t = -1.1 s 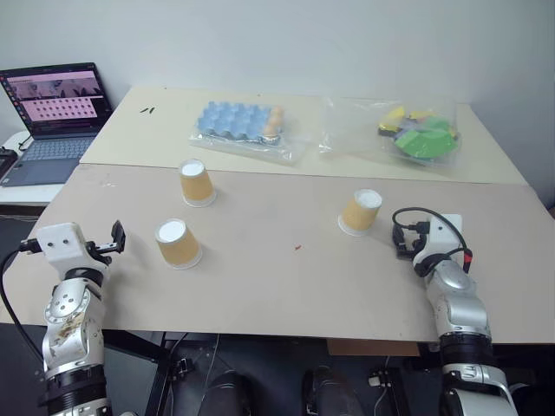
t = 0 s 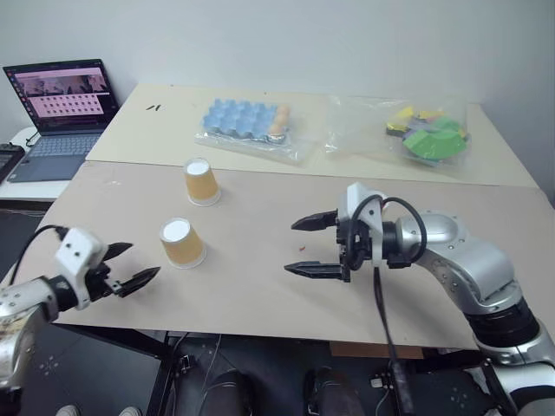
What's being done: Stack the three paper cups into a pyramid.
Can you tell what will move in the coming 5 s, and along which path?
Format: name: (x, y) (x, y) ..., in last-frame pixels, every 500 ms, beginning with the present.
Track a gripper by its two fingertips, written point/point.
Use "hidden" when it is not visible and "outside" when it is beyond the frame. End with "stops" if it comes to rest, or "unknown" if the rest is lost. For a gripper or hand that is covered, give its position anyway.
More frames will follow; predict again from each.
tan paper cup: (180, 244) (184, 239) (189, 240) (223, 235) (258, 233) (285, 232) (285, 232) (285, 232) (285, 232) (289, 232) (305, 231)
tan paper cup: (200, 182) (200, 182) (200, 182) (200, 182) (200, 182) (200, 182) (201, 181) (204, 175) (212, 185) (237, 227) (266, 228)
left gripper: (160, 267)/(134, 244) (205, 241)/(178, 213) (212, 236)/(199, 217) (221, 216)/(200, 196) (225, 194)/(196, 175) (224, 181)/(188, 167) (209, 193)/(172, 192) (220, 167)/(187, 164) (225, 179)/(200, 172) (250, 229)/(230, 207) (277, 231)/(260, 205)
right gripper: (284, 268)/(290, 227) (287, 261)/(298, 223) (290, 260)/(303, 223) (290, 253)/(304, 218) (290, 246)/(304, 212) (290, 240)/(305, 207) (292, 239)/(308, 206) (296, 240)/(312, 207) (295, 240)/(311, 208) (296, 240)/(314, 209) (319, 238)/(339, 210)

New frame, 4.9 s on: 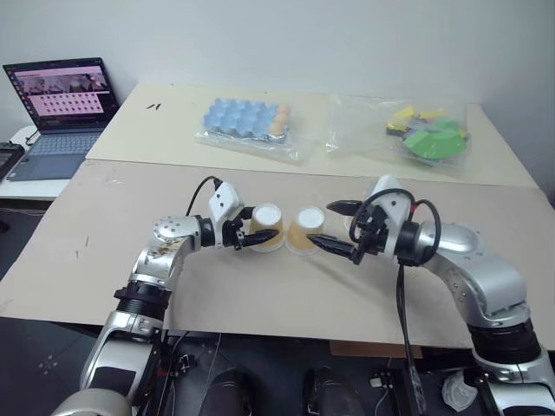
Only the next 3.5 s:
tan paper cup: (362, 212) (362, 212) (362, 212) (361, 209) (318, 181) (280, 183) (278, 197) (280, 203)
left gripper: (279, 231)/(262, 207) (268, 229)/(252, 198) (265, 217)/(245, 182) (260, 221)/(241, 185) (259, 230)/(240, 195) (258, 236)/(240, 200) stops
right gripper: (306, 236)/(326, 206) (369, 249)/(393, 224) (368, 225)/(397, 212) (346, 209)/(378, 194) (306, 184)/(330, 157) (268, 191)/(288, 153) (268, 206)/(283, 167) (268, 213)/(278, 172)

